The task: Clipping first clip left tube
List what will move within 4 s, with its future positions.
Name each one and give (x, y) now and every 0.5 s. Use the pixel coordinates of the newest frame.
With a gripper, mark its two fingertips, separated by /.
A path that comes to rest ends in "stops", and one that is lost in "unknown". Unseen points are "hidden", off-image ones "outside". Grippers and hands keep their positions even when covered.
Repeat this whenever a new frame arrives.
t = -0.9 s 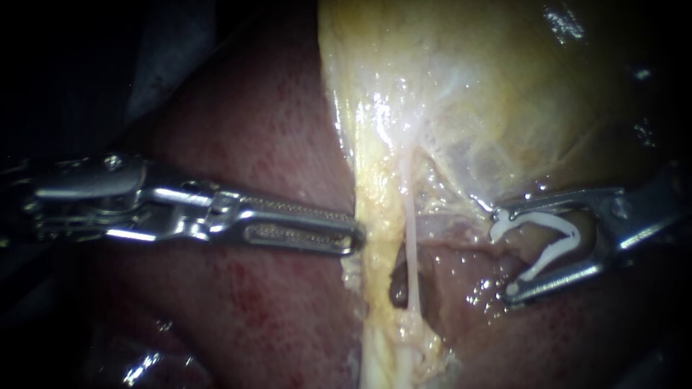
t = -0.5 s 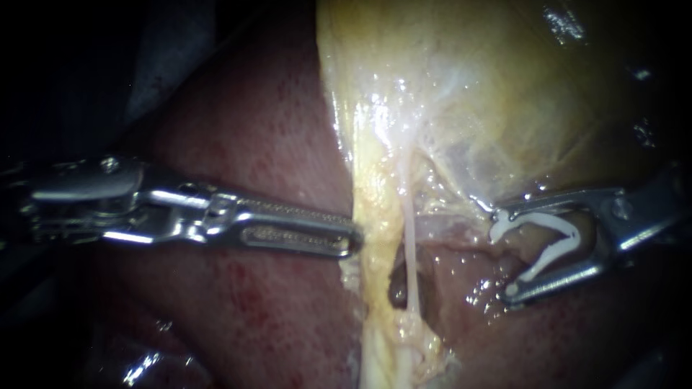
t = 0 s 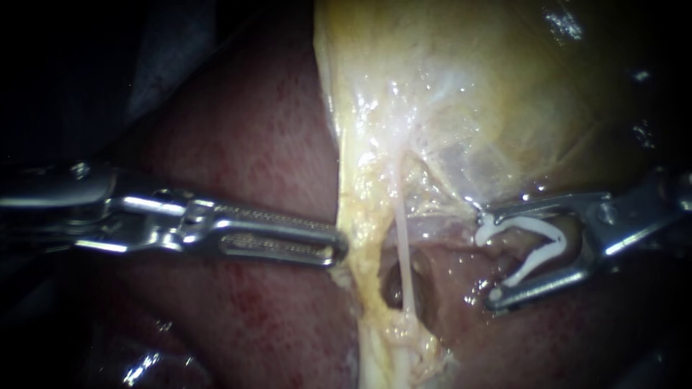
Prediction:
white surgical clip: (523, 246) (497, 258) (468, 268) (437, 278) (407, 287) (382, 305) (358, 322) (355, 316) (352, 310)
thick yellowish tube (cystic duct): (365, 257) (356, 257) stops
left gripper: (346, 239)/(342, 254) (332, 239)/(327, 255) (329, 239)/(324, 256) (329, 240)/(324, 256) (329, 240)/(324, 257) (330, 240)/(326, 257) stops
right gripper: (479, 216)/(490, 303) (455, 226)/(460, 314) (428, 238)/(428, 321) (401, 250)/(395, 326) (374, 261)/(362, 331) (351, 282)/(343, 346) (328, 303)/(323, 361) (325, 304)/(321, 346) (322, 306)/(320, 331)

